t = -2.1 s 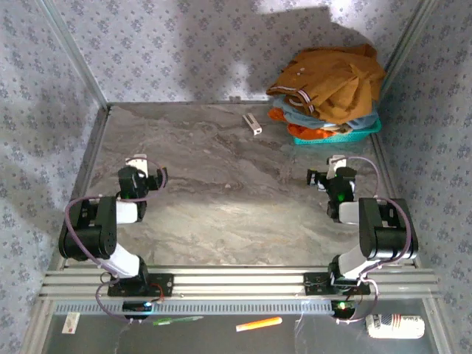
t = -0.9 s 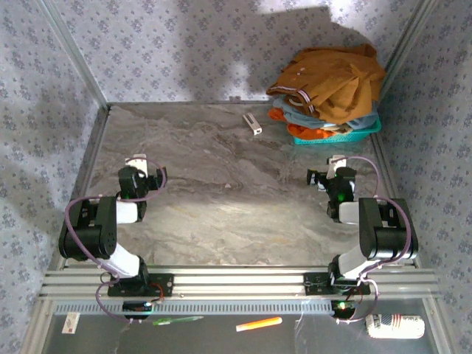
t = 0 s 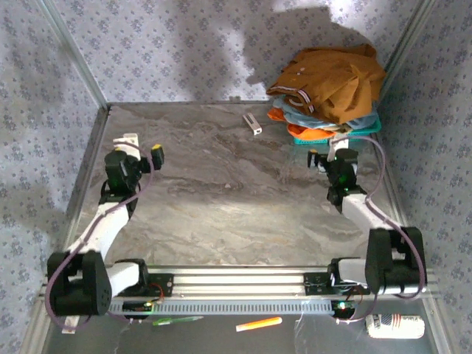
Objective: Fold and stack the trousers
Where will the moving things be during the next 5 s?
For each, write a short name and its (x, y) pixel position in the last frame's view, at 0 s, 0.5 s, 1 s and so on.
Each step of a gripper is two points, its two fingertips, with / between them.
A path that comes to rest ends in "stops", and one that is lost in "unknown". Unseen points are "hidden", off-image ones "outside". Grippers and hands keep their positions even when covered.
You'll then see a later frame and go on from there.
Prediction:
brown trousers: (330, 83) (330, 83) (330, 83) (329, 84) (322, 82) (296, 80) (278, 117) (266, 142) (264, 146) (265, 148) (265, 152)
robot's left gripper: (130, 148)/(157, 146) (109, 158)/(129, 142) (133, 195)/(147, 176) (134, 192)/(149, 175) (132, 186)/(149, 169) (122, 173)/(139, 156) (117, 170)/(135, 152) (122, 174)/(142, 158) (170, 193)/(196, 188) (207, 207)/(233, 213) (211, 211)/(211, 211)
robot's right gripper: (315, 151)/(342, 151) (340, 119)/(358, 131) (322, 86)/(345, 101) (324, 84)/(331, 91) (317, 78)/(319, 79) (281, 76)/(283, 76) (211, 160)/(214, 159) (205, 172)/(225, 166) (283, 156)/(305, 164) (271, 175)/(286, 180) (275, 173)/(275, 173)

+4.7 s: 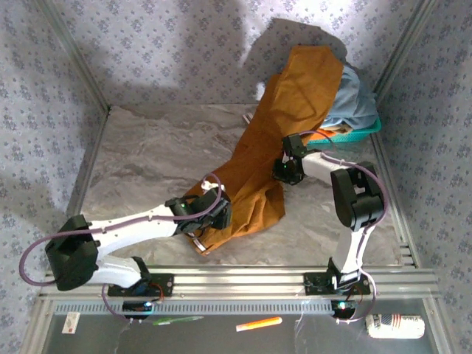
brown trousers: (265, 148) (265, 154) (222, 169) (217, 168) (213, 167) (208, 166) (207, 166) (206, 165) (205, 165) (204, 168) (211, 176)
robot's left gripper: (210, 212)/(225, 215) (190, 199)/(190, 199) (143, 193)/(143, 193) (137, 175)/(137, 175) (141, 144)/(146, 141) (132, 162)/(156, 148) (153, 214)/(179, 205) (159, 230)/(183, 221) (171, 216)/(171, 216) (166, 196)/(166, 196) (159, 217)/(187, 212)
robot's right gripper: (275, 176)/(277, 177) (262, 172)/(262, 172) (213, 177)/(216, 176) (238, 160)/(257, 159) (258, 189)/(278, 191) (256, 188)/(272, 190) (239, 157)/(258, 164) (238, 202)/(258, 201) (237, 204)/(240, 203) (250, 187)/(250, 187) (260, 183)/(260, 183)

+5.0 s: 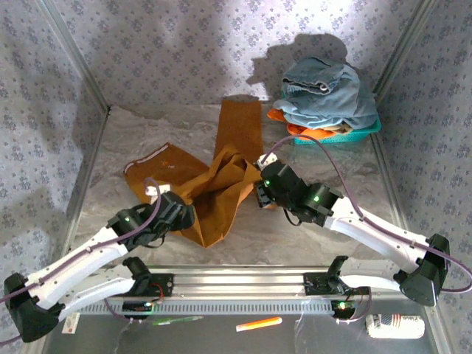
brown trousers: (211, 176) (212, 177) (215, 179) (217, 181) (213, 182) (207, 185) (204, 186) (203, 186) (201, 189) (203, 195) (222, 205)
robot's left gripper: (159, 216)/(187, 212) (150, 227)/(167, 217) (156, 202)/(156, 202) (150, 182)/(151, 182) (161, 158)/(161, 158) (147, 159)/(167, 143) (171, 207)/(189, 199) (167, 212)/(186, 204) (165, 208)/(182, 200) (163, 208)/(178, 200) (162, 207)/(182, 198)
robot's right gripper: (260, 183)/(260, 183) (266, 187)/(266, 187) (276, 186)/(276, 186) (284, 174)/(284, 174) (263, 127)/(263, 127) (241, 139)/(260, 135) (256, 151)/(277, 151) (243, 158)/(259, 156) (250, 161)/(251, 161) (260, 150)/(261, 150) (308, 185)/(322, 186)

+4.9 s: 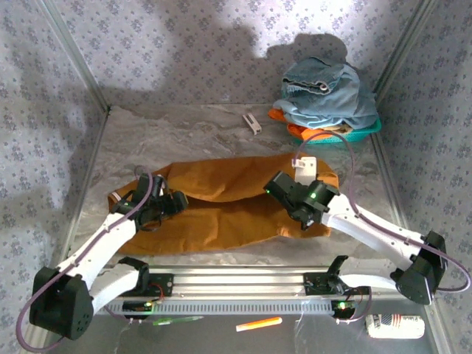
brown trousers: (221, 204) (225, 206) (228, 208) (229, 207) (225, 205) (223, 203) (222, 203) (218, 199) (209, 198) stops
robot's left gripper: (164, 208)/(182, 201) (143, 217)/(164, 203) (147, 226)/(155, 218) (148, 211)/(148, 211) (142, 158)/(142, 158) (131, 155)/(143, 135) (171, 203)/(188, 188) (162, 214)/(175, 196) (148, 213)/(158, 195) stops
robot's right gripper: (309, 182)/(312, 182) (305, 189)/(325, 191) (298, 195)/(316, 196) (299, 195)/(313, 196) (301, 189)/(315, 191) (301, 179)/(321, 183) (316, 199)/(335, 208) (325, 206)/(341, 222) (328, 206)/(328, 206) (310, 206)/(322, 218) (315, 205)/(315, 205)

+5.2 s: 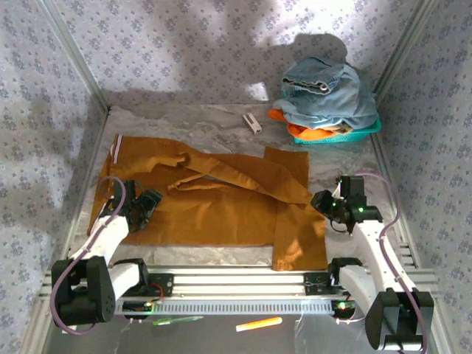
brown trousers: (206, 198) (206, 198) (206, 198) (210, 196) (207, 194) (203, 193) (203, 193) (204, 193) (204, 193) (210, 195) (218, 199)
robot's right gripper: (314, 200)/(319, 204) (310, 195)/(318, 207) (312, 199)/(313, 202) (318, 186)/(318, 186) (295, 115)/(295, 115) (218, 147)/(218, 147) (252, 152)/(268, 151) (297, 170)/(311, 176) (306, 182)/(306, 182) (346, 192)/(346, 192) (360, 199)/(368, 213)

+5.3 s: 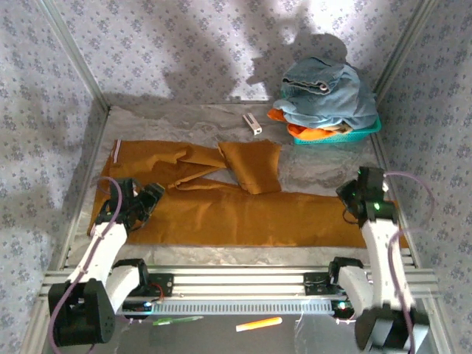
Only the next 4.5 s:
robot's left gripper: (153, 206)/(161, 191) (151, 213)/(160, 197) (144, 219)/(152, 202) (144, 220)/(152, 202) (144, 214)/(152, 197) (146, 193)/(155, 177) (157, 184)/(169, 170) (199, 159)/(218, 158) (202, 164)/(202, 164) (182, 148)/(182, 148)
robot's right gripper: (344, 190)/(350, 198) (327, 205)/(327, 206) (242, 179)/(258, 174) (249, 175)/(251, 174) (252, 158)/(252, 158) (320, 135)/(320, 135) (327, 164)/(328, 164) (322, 174)/(323, 174) (322, 175)/(323, 175) (327, 177)/(327, 177)

